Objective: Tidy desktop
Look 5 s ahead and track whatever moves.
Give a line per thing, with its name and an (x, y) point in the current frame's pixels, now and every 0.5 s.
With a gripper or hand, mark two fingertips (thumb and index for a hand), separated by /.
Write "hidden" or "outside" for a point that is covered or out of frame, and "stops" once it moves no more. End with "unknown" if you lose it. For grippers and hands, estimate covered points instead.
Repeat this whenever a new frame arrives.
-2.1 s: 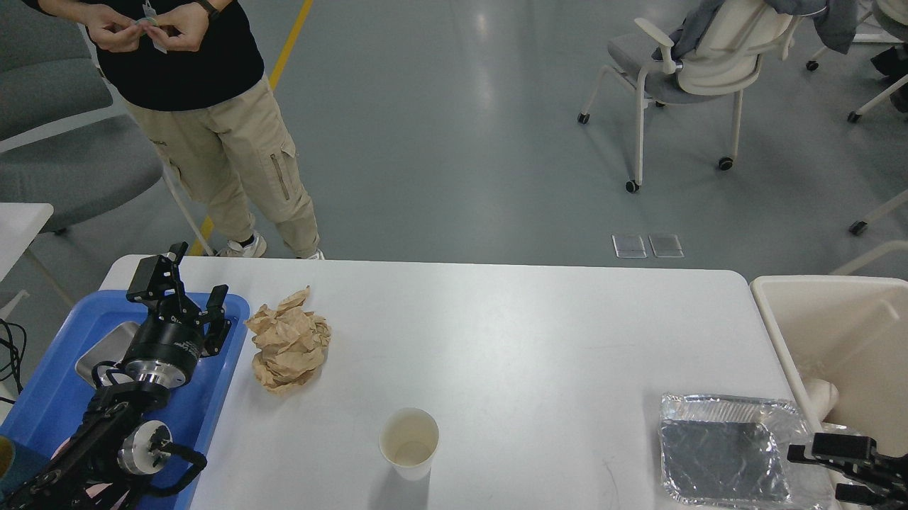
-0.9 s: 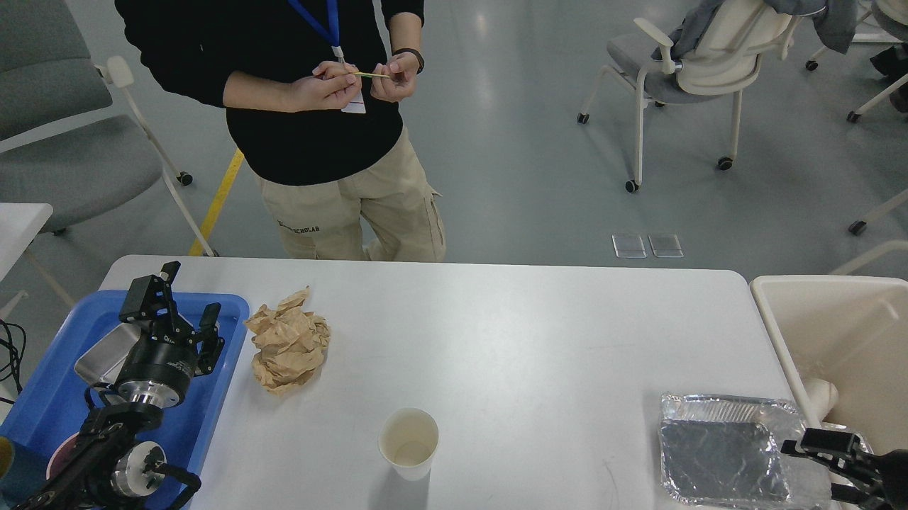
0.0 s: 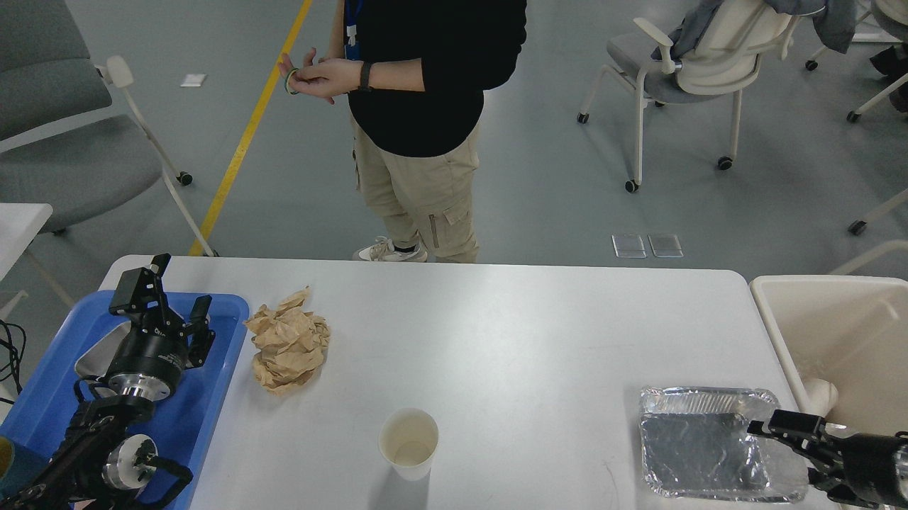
aluminium foil tray: (721, 443) (700, 434) (677, 423) (682, 413) (699, 362) (670, 316) (573, 284) (504, 273) (499, 273) (494, 272) (493, 268)
hand on the left: (312, 52)/(288, 65) outside outside outside (119, 31)/(116, 47) (123, 38)/(119, 53) (131, 52)/(125, 64) (112, 59)/(108, 72) (117, 54)/(118, 67) (123, 50)/(129, 62) (127, 44)/(131, 56)
hand on the right: (299, 74)/(288, 84) (344, 168)/(354, 186) (171, 98)/(182, 108) (112, 51)/(120, 64) (114, 42)/(117, 55) (121, 59)/(119, 71) (115, 81)/(106, 94) (128, 47)/(121, 58) (129, 44)/(120, 56) (132, 41)/(121, 52) (140, 35)/(129, 45)
robot's left gripper: (166, 255)/(203, 293) (161, 257)/(198, 296) (151, 254)/(189, 293) (139, 247)/(177, 286) (154, 244)/(189, 285) (161, 244)/(195, 286) (154, 244)/(188, 287) (157, 248)/(190, 292) (166, 260)/(196, 305) (161, 227)/(161, 279) (73, 278)/(34, 323)
robot's right gripper: (740, 430)/(775, 469) (716, 450)/(732, 467) (717, 460)/(717, 460) (711, 462)/(711, 462) (751, 395)/(751, 395) (717, 333)/(717, 333) (608, 299)/(608, 299) (554, 289)/(554, 289) (549, 294)/(549, 294) (543, 288)/(543, 288) (543, 286)/(543, 286)

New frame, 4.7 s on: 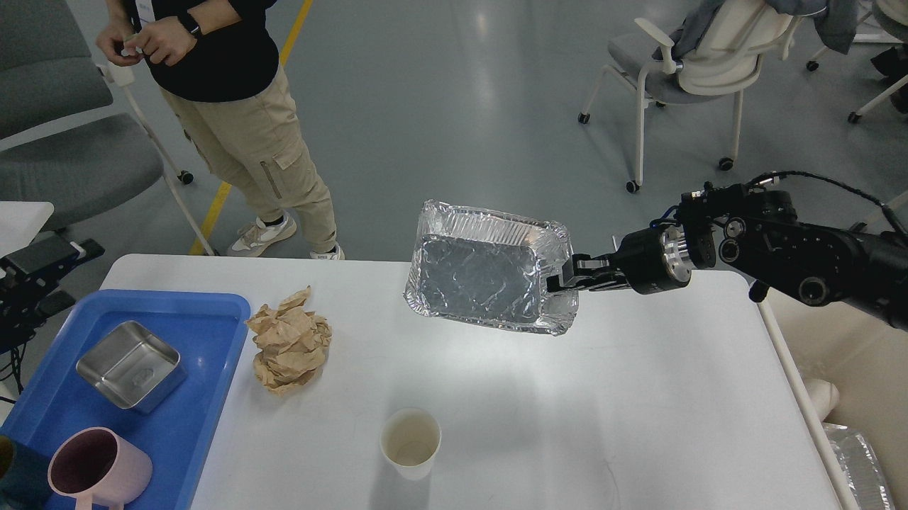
aluminium foil tray: (492, 268) (494, 268) (492, 265) (488, 256) (487, 250) (489, 247) (487, 246) (487, 246) (489, 252) stops
white paper cup: (410, 443) (410, 443) (410, 443) (410, 443) (410, 443) (410, 443) (405, 443) (393, 439) (359, 434) (283, 394) (204, 291)
hand on the left: (129, 50)/(135, 61) (125, 38)/(128, 51) (137, 24)/(135, 34) (122, 17)/(120, 28) (117, 6)/(112, 16) (88, 4)/(77, 12) (94, 8)/(83, 20) (98, 18)/(95, 32) (95, 14)/(93, 28) (101, 9)/(100, 23) (105, 11)/(106, 25)
hand on the right: (136, 37)/(125, 47) (143, 33)/(133, 44) (143, 37)/(131, 49) (125, 43)/(111, 54) (117, 28)/(102, 40) (88, 9)/(75, 21) (94, 6)/(81, 18) (101, 7)/(88, 19) (105, 9)/(95, 19) (116, 9)/(106, 18) (118, 12)/(107, 22)
robot's left gripper: (106, 241)/(82, 288) (66, 272)/(28, 316) (143, 274)/(95, 286) (278, 340)/(245, 294) (385, 394)/(377, 333) (406, 434)/(398, 376) (410, 421)/(408, 405) (397, 419)/(397, 419) (383, 406)/(383, 406) (271, 395)/(271, 394) (196, 280)/(196, 280)
robot's right gripper: (543, 285)/(543, 285) (544, 286)/(544, 286) (542, 281)/(542, 281) (539, 274)/(539, 274) (536, 270)/(536, 270) (540, 268)/(540, 268) (539, 267)/(539, 267) (536, 266)/(536, 266) (540, 272)/(540, 272) stops

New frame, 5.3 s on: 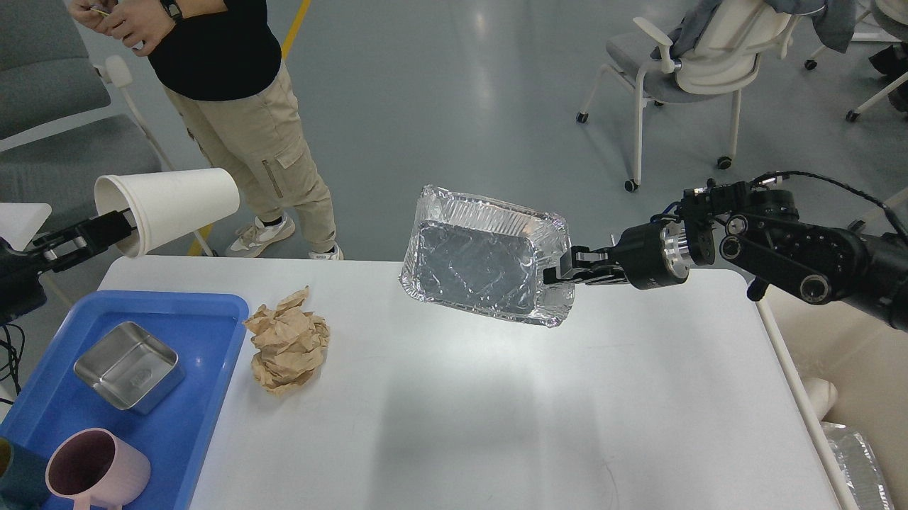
aluminium foil tray: (488, 256) (473, 262) (465, 261) (464, 258) (466, 257) (468, 260) (471, 264) (471, 270) stops
white paper cup: (166, 208) (232, 132) (444, 222) (479, 269) (481, 276) (483, 281) (486, 289) (485, 294) stops
hand on the left: (102, 13)/(104, 27) (120, 2)/(115, 10) (102, 21)/(88, 32) (97, 8)/(86, 20) (101, 12)/(93, 25) (103, 5)/(98, 15) (83, 9)/(69, 17) (84, 3)/(73, 11) (85, 1)/(76, 9) outside outside
hand on the right: (113, 14)/(102, 25) (123, 17)/(112, 25) outside (103, 19)/(88, 30) (111, 17)/(97, 28) (108, 17)/(94, 27) (82, 10)/(68, 19) (93, 5)/(82, 15) stops
robot's left gripper: (162, 205)/(161, 205) (211, 113)/(209, 113) (436, 193)/(434, 189) (480, 250)/(478, 245) (474, 258)/(445, 210) (459, 196)/(418, 163) (286, 131)/(254, 152) (110, 244)/(91, 288) outside outside (55, 256)/(1, 279)
robot's right gripper: (539, 277)/(539, 277) (526, 281)/(526, 281) (518, 275)/(518, 275) (518, 270)/(518, 270) (520, 272)/(520, 272) (524, 276)/(524, 276) (525, 277)/(525, 277) (524, 284)/(524, 284) (532, 288)/(532, 288) stops

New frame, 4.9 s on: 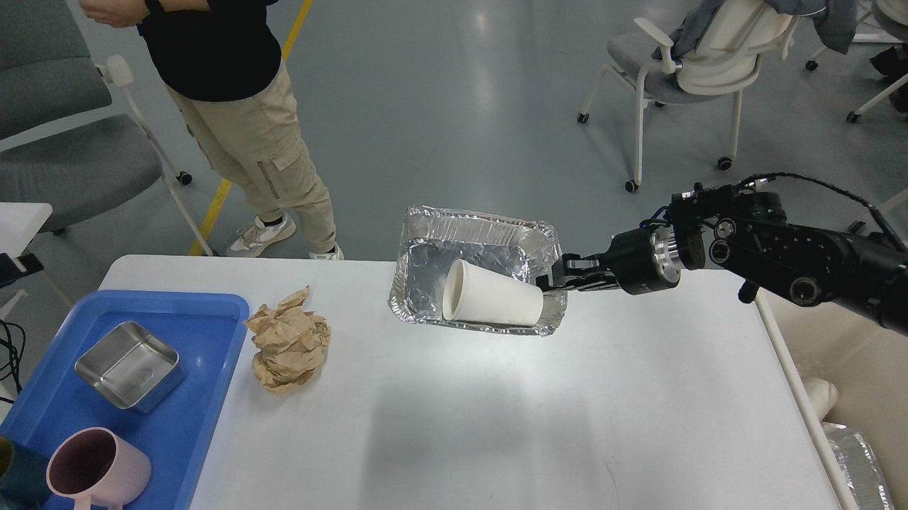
crumpled brown paper: (289, 343) (288, 342) (287, 342) (286, 344) (241, 315) (197, 286) (130, 217) (109, 44) (352, 99) (485, 199) (473, 210)
hand on the left: outside outside outside outside outside outside (77, 24)/(81, 38) outside outside (194, 19)/(187, 33) (283, 17)/(276, 29)
hand on the right: (92, 1)/(82, 10) (91, 1)/(80, 9) (89, 1)/(78, 8) (91, 1)/(79, 7) (92, 5)/(79, 10) (93, 8)/(78, 14) (96, 14)/(79, 21) outside outside (219, 14)/(211, 27) (294, 28)/(288, 47)
robot's left gripper: (31, 258)/outside (202, 278)/(149, 257) (291, 346)/(261, 303) (289, 350)/(279, 334) (279, 350)/(279, 350) (231, 326)/(231, 326) (103, 230)/(101, 230) (98, 52)/(96, 53) (351, 100)/(348, 98) (492, 211)/(489, 206) (465, 231)/(437, 189)

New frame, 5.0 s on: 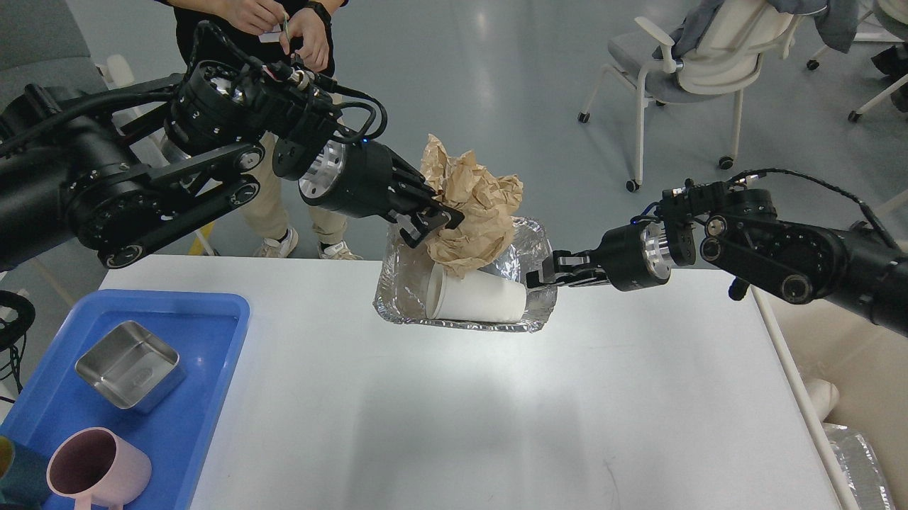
aluminium foil tray: (467, 271) (468, 276) (468, 275) (496, 267) (519, 261) (568, 250) (739, 223) (873, 286) (897, 352) (871, 440) (865, 461)
white paper cup: (475, 293) (478, 300) (479, 299) (505, 289) (526, 283) (571, 275) (739, 244) (860, 298) (893, 363) (870, 452) hidden
crumpled brown paper: (470, 207) (510, 246) (511, 246) (534, 241) (556, 237) (612, 229) (807, 216) (907, 290) (905, 354) (881, 435) (877, 486)
hand on the left: (281, 16)/(274, 27) (312, 38)/(305, 51) (329, 63)/(326, 76) (338, 62)/(339, 81) (328, 30)/(339, 89) (312, 26)/(331, 76) (312, 53)/(315, 74) (321, 60)/(327, 73) (317, 58)/(324, 71) stops
hand on the right: (291, 27)/(285, 47) (327, 38)/(326, 52) (343, 47)/(342, 59) (361, 60)/(354, 72) (339, 50)/(333, 71) (318, 31)/(307, 55) (333, 48)/(327, 64) (344, 57)/(341, 71) (338, 66)/(336, 77) (323, 60)/(321, 73) (326, 56)/(324, 67)
robot's left gripper: (466, 230)/(440, 189) (467, 222)/(434, 179) (419, 184)/(378, 155) (249, 146)/(214, 165) (174, 206)/(189, 253) (170, 205)/(217, 247) (181, 201)/(229, 243) (182, 206)/(235, 245) (188, 214)/(241, 254) stops
robot's right gripper: (523, 281)/(523, 281) (523, 279)/(523, 279) (525, 279)/(525, 279) (548, 274)/(548, 274) (571, 269)/(571, 269) (609, 266)/(609, 266) (775, 275)/(775, 275) (897, 349)/(897, 349) outside outside outside

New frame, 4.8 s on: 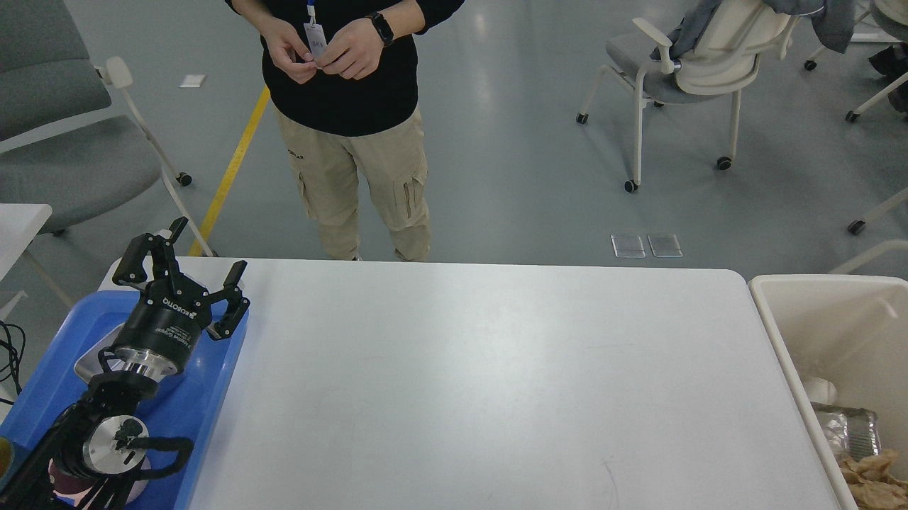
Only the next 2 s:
hand on the left: (309, 55)/(316, 68) (319, 58)/(326, 70) (328, 60)/(333, 71) (355, 80)/(362, 92) (342, 129)/(348, 139)
hand on the right: (321, 57)/(319, 68) (335, 55)/(332, 65) (349, 55)/(346, 66) (378, 64)/(375, 76) (406, 86)/(407, 98)
robot's left gripper: (190, 219)/(242, 258) (185, 217)/(237, 257) (186, 234)/(237, 273) (184, 250)/(234, 289) (174, 257)/(229, 292)
robot's right gripper: outside (823, 281)/(811, 331) (741, 220)/(699, 261) (674, 219)/(623, 258) (646, 260)/(594, 295)

